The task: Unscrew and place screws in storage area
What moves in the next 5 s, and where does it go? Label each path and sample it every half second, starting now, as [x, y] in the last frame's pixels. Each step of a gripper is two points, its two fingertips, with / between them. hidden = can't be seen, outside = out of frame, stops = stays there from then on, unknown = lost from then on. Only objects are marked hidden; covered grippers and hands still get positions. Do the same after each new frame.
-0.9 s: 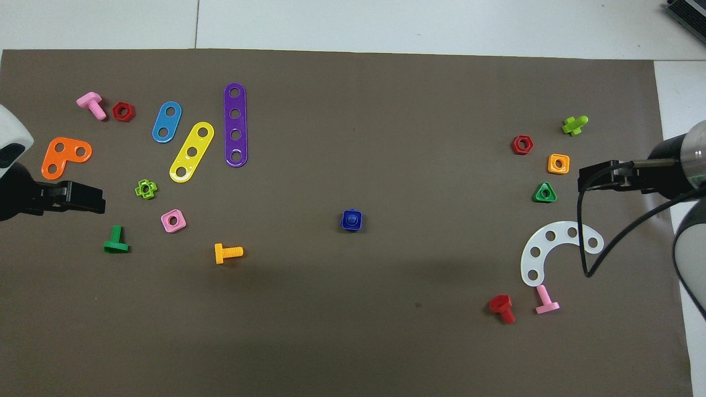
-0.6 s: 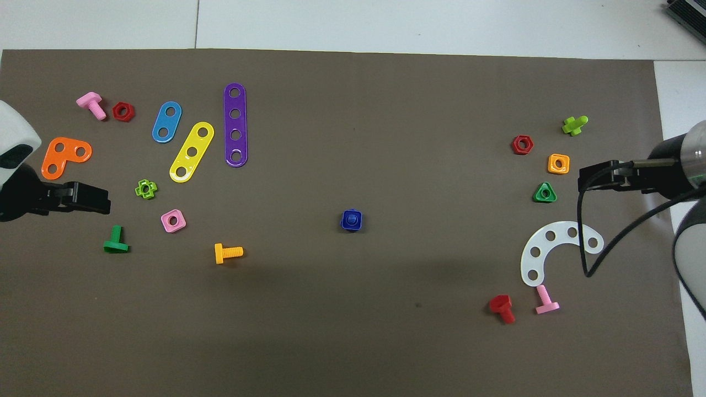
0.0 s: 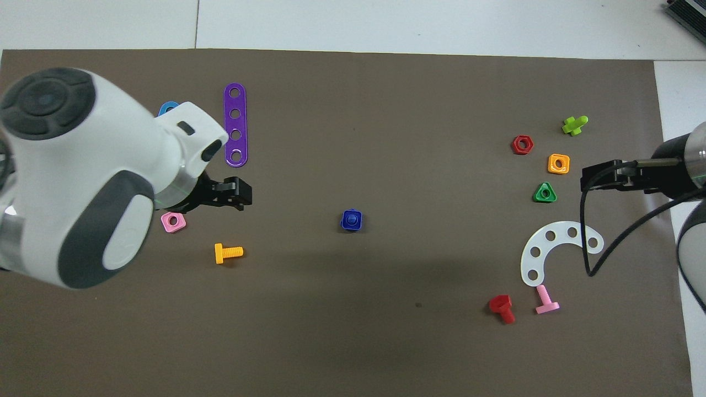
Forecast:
blue square nut: [352, 219] [352, 219] [352, 219] [352, 219] [352, 219] [352, 219] [341, 212] [289, 189] [224, 180] [218, 191] [218, 193]
robot's left gripper: [242, 204]/[189, 208] [335, 197]/[294, 204] [366, 198]/[331, 205] [365, 206]/[335, 209] [363, 210]/[341, 211] [361, 213]/[342, 214] [357, 208]/[337, 208] [305, 174]/[285, 175] [233, 166]/[214, 166] [229, 183]/[197, 182] [166, 184]/[122, 189]
robot's right gripper: [644, 187]/[585, 185] [644, 187]/[585, 185] [644, 187]/[585, 185] [642, 190]/[583, 188] [642, 192]/[583, 191] [642, 192]/[583, 191] [642, 192]/[583, 191] [593, 192]/[538, 192] [504, 201]/[455, 205] [409, 214]/[373, 218] [376, 223]/[346, 226]

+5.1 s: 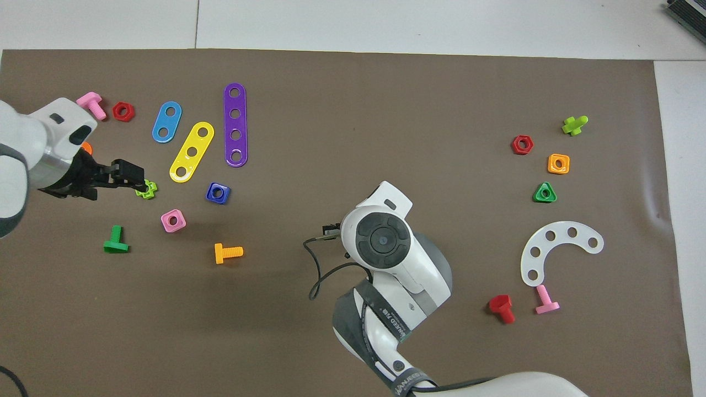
blue triangular-head screw: hidden hidden hidden [418, 196] [453, 198] [492, 200] [500, 197] stops
robot's left gripper: [146, 186]/[101, 194] [73, 189]/[22, 201] [51, 178]/outside [86, 188]/[25, 186] [85, 196]/[26, 193] [84, 195]/[24, 193] [65, 185]/[2, 184] stops
robot's right gripper: [371, 225]/[343, 228] [366, 223]/[345, 226] [361, 222]/[353, 223] [409, 203]/[401, 203] [477, 195]/[469, 195] [499, 199]/[492, 198] [521, 197]/[503, 194] [567, 185]/[523, 178] [621, 170]/[567, 161] [661, 182]/[596, 172] [653, 197]/[590, 191]

